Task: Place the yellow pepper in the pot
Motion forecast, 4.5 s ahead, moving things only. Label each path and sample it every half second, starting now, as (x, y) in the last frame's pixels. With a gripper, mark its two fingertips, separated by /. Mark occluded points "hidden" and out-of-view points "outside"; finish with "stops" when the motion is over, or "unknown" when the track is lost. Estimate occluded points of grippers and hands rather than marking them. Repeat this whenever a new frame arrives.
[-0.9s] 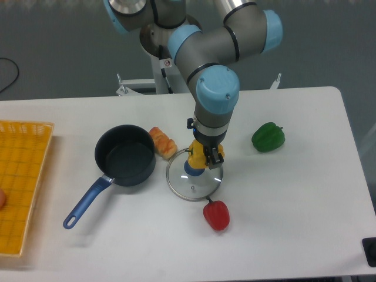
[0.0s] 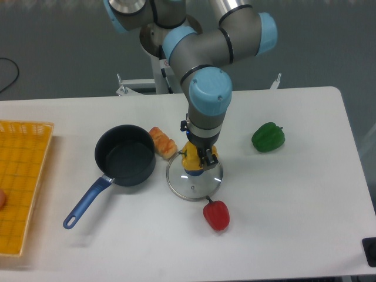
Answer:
yellow pepper: (198, 157) (175, 159) (153, 160) (133, 155) (126, 150) (126, 150) (126, 151) (127, 152) stops
gripper: (202, 162)/(195, 146) (181, 168)/(174, 153) (154, 168)/(147, 153) (133, 161)/(128, 146) (127, 156)/(123, 140) (126, 156)/(121, 140) (127, 158)/(123, 141) (127, 161)/(123, 143) (127, 165)/(121, 139) (131, 169)/(123, 141)

